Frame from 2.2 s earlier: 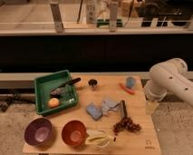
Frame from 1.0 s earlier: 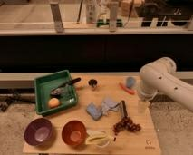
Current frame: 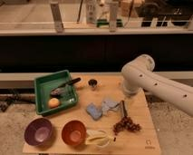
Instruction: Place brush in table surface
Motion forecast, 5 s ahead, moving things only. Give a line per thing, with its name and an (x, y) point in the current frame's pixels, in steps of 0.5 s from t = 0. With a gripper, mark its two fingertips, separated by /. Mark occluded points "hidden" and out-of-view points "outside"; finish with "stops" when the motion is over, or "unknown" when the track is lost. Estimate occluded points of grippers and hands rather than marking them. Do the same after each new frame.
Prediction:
robot's right gripper: (127, 108)/(121, 87) (120, 106)/(113, 86) (115, 105)/(107, 85) (109, 103)/(101, 84) (103, 101)/(95, 83) (98, 98)/(90, 81) (95, 98)/(87, 81) (93, 96)/(84, 81) (91, 95)/(82, 80) (91, 94)/(81, 80) (91, 93)/(80, 80)

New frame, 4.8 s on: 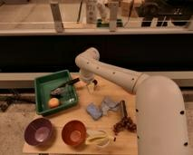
robot's right gripper: (91, 93)/(80, 80) (91, 92)/(80, 79) (91, 92)/(80, 79) (91, 91)/(79, 79) (90, 91)/(78, 80) (87, 90)/(76, 78) (84, 89)/(74, 76) (81, 88)/(71, 76) (82, 88)/(71, 76) (81, 89)/(70, 78) (78, 87)/(72, 81)

